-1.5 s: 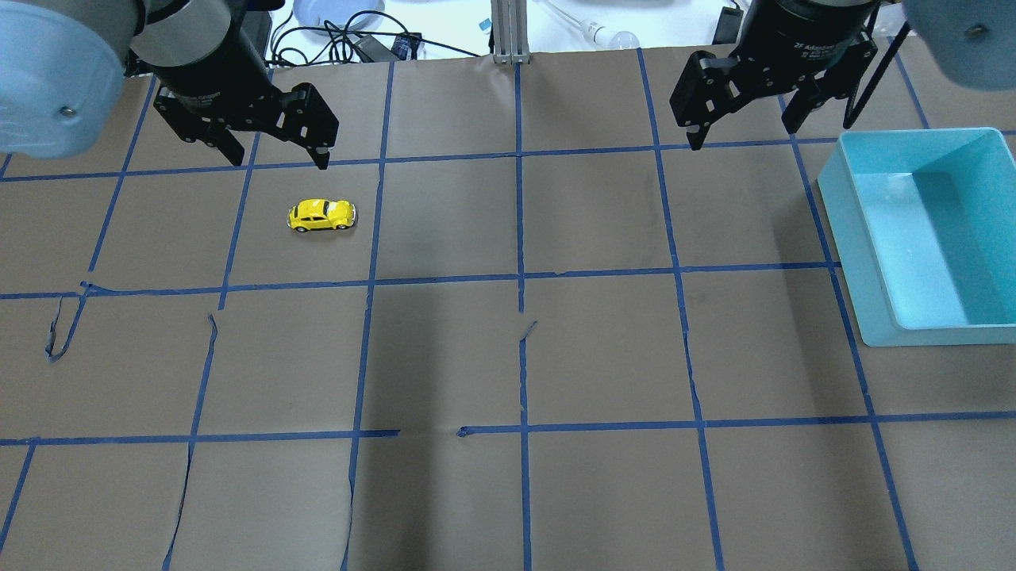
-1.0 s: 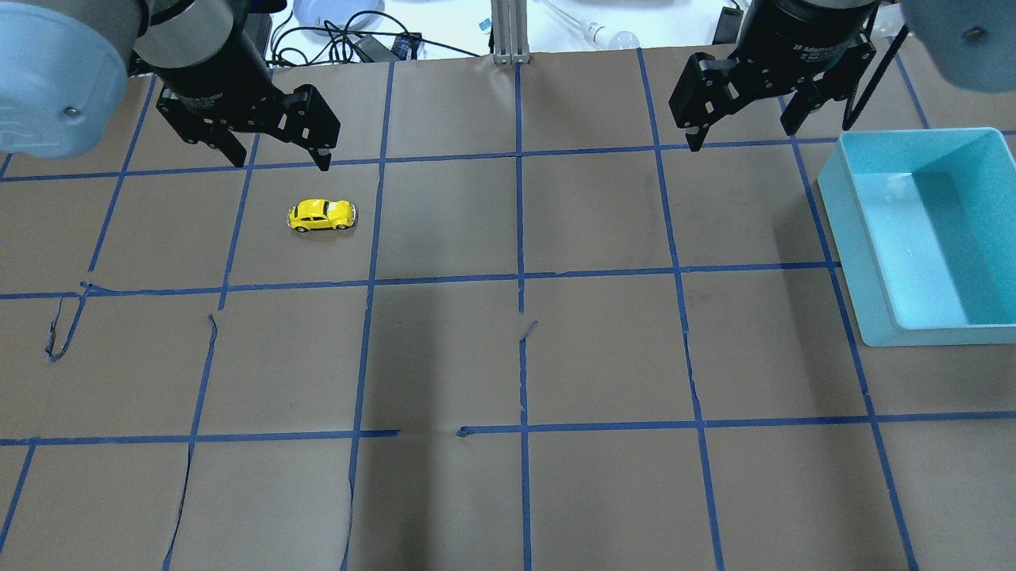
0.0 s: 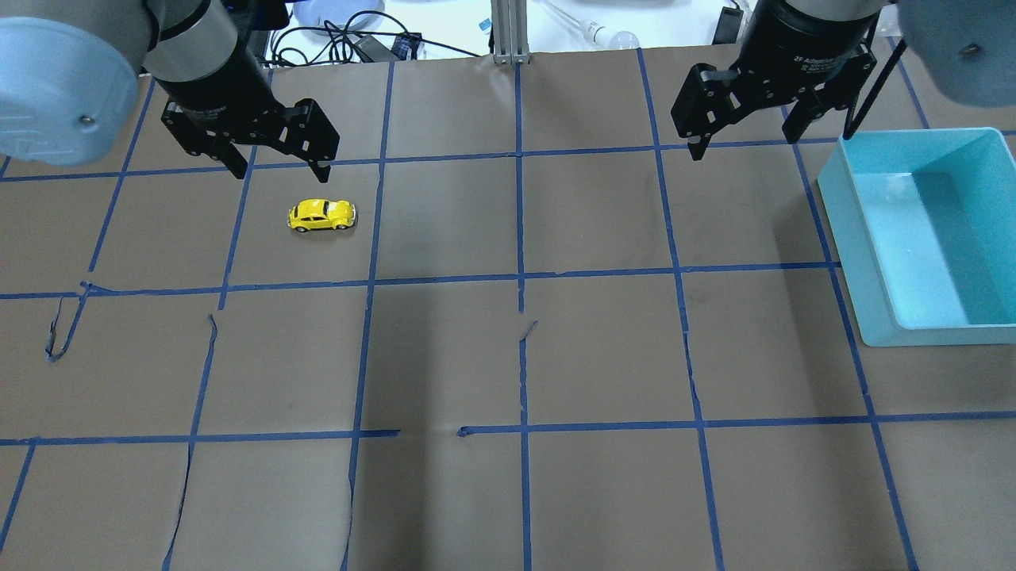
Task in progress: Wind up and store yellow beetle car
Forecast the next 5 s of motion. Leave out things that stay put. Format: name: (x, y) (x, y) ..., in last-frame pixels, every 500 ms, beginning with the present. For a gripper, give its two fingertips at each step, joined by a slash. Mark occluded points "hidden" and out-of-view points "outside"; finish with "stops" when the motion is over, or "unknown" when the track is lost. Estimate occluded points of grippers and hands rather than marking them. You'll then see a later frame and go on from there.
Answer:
robot's left gripper: (248, 174)/(324, 175) (248, 177)/(323, 178) (245, 179)/(319, 179) (240, 181)/(315, 179) (244, 191)/(317, 169) (279, 183)/(330, 141) (289, 184)/(324, 138) (294, 206)/(321, 162) (302, 227)/(326, 185) (308, 238)/(329, 197) (310, 239)/(330, 201)

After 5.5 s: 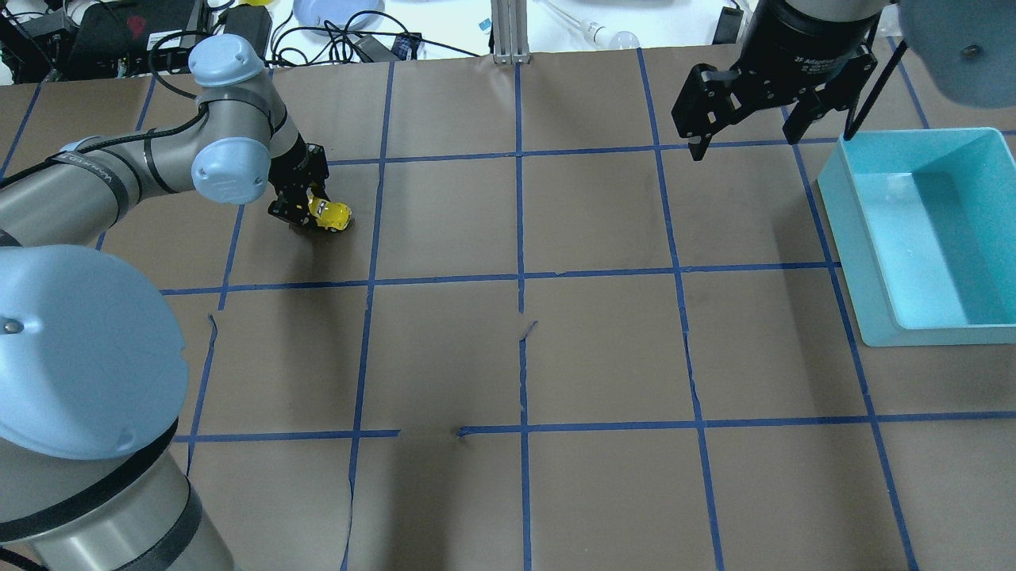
robot's left gripper: (315, 225)/(326, 205) (313, 213)/(321, 192) (327, 214)/(330, 193) (334, 217)/(338, 196) (335, 223)/(339, 202) (335, 226)/(339, 205) (331, 227)/(336, 206) (327, 229)/(332, 208) (318, 228)/(324, 208) (310, 229)/(316, 208) (307, 230)/(313, 210)

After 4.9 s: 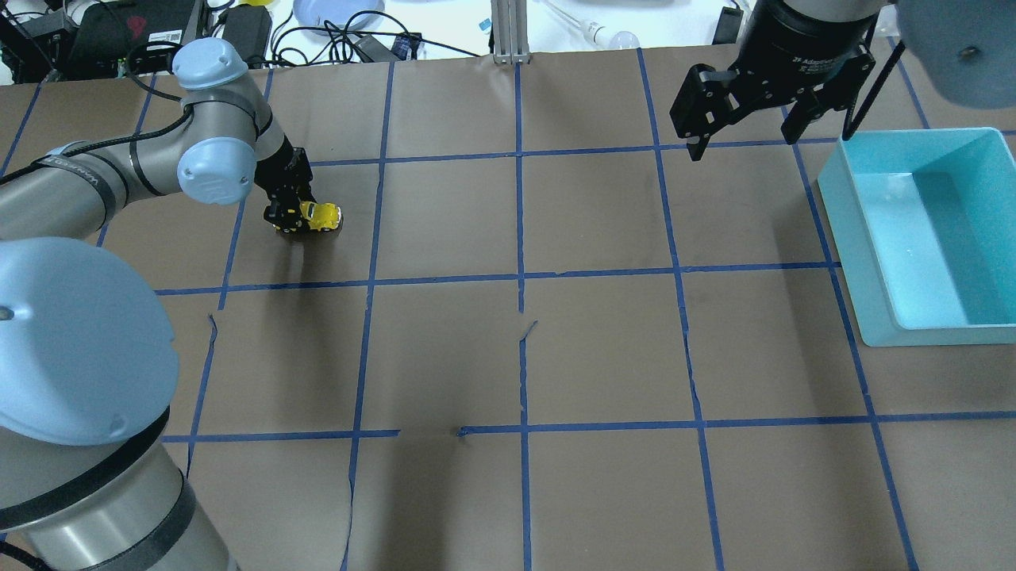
yellow toy beetle car: (308, 217) (301, 217) (293, 218) (285, 219) (284, 220) (332, 217) (451, 210) (537, 205) (622, 200) (663, 198) (665, 198)
robot's left gripper: (308, 230)/(313, 210) (301, 231)/(307, 210) (295, 232)/(301, 211) (284, 234)/(289, 214) (279, 233)/(285, 211) (270, 222)/(282, 178) (238, 173)/(273, 127) (205, 158)/(269, 126) (185, 134)/(259, 118) (204, 145)/(280, 136) (223, 148)/(297, 147)
robot's right gripper: (696, 152)/(783, 138) (696, 152)/(783, 138) (696, 152)/(783, 138) (696, 152)/(783, 138) (696, 152)/(783, 138) (696, 152)/(783, 138) (696, 152)/(783, 138) (698, 152)/(785, 137) (700, 155)/(786, 140) (700, 155)/(783, 141) (678, 156)/(738, 127)

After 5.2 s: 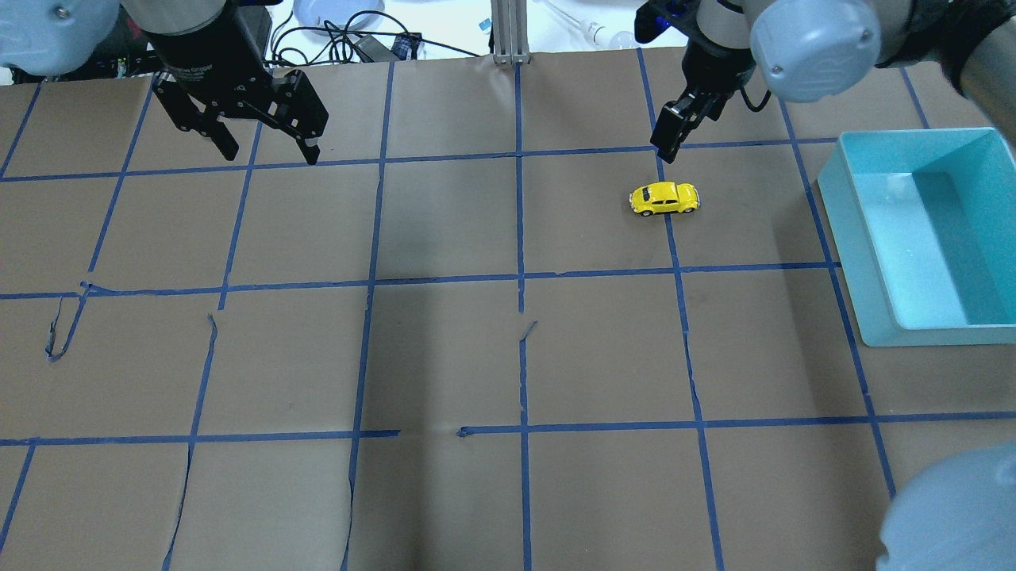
yellow toy beetle car: (665, 198) (665, 198) (665, 198) (665, 198) (665, 198) (676, 188) (694, 171) (809, 159) (913, 159) (939, 201) (932, 242)
robot's left gripper: (236, 156)/(311, 158) (248, 175)/(321, 179) (238, 173)/(313, 177) (223, 172)/(298, 179) (218, 174)/(294, 179) (240, 167)/(312, 167) (248, 167)/(320, 166) (244, 167)/(316, 165) (240, 170)/(313, 170) stops
robot's right gripper: (669, 155)/(713, 117) (662, 185)/(680, 141) (655, 200)/(663, 157) (653, 214)/(655, 171) (653, 211)/(653, 177) (655, 203)/(654, 181) (668, 182)/(668, 160) (780, 153)/(778, 129) (914, 166)/(911, 142) (949, 224)/(950, 201) (915, 247)/(917, 225)

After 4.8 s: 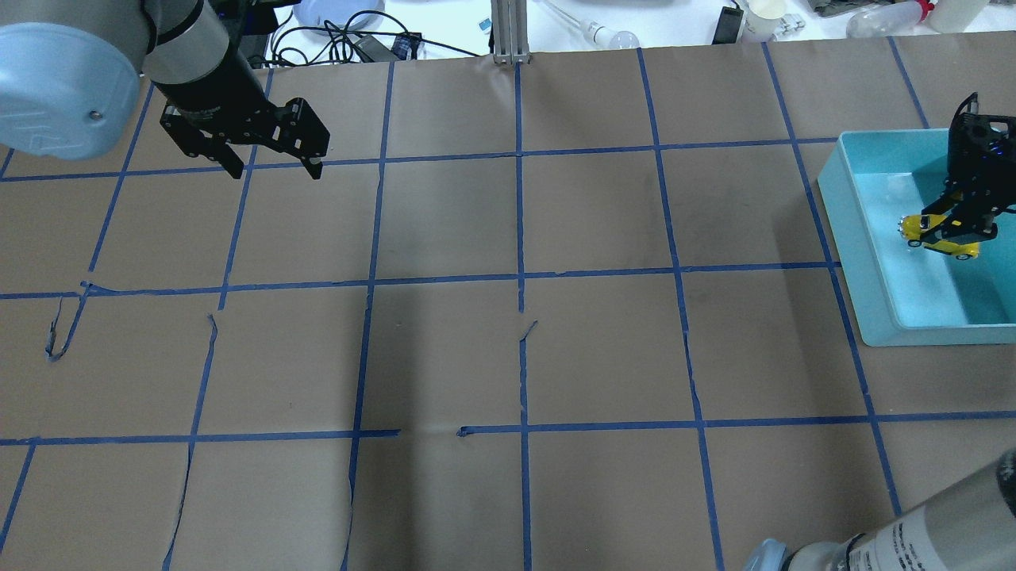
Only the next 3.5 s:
yellow toy beetle car: (940, 235) (922, 251) (914, 257) stops
robot's right gripper: (927, 237)/(929, 215) (909, 254)/(911, 231) (921, 255)/(927, 207) (950, 207)/(957, 152) (943, 147)/(955, 84) (833, 141)/(873, 90) (717, 163)/(773, 116) (666, 166)/(747, 142)

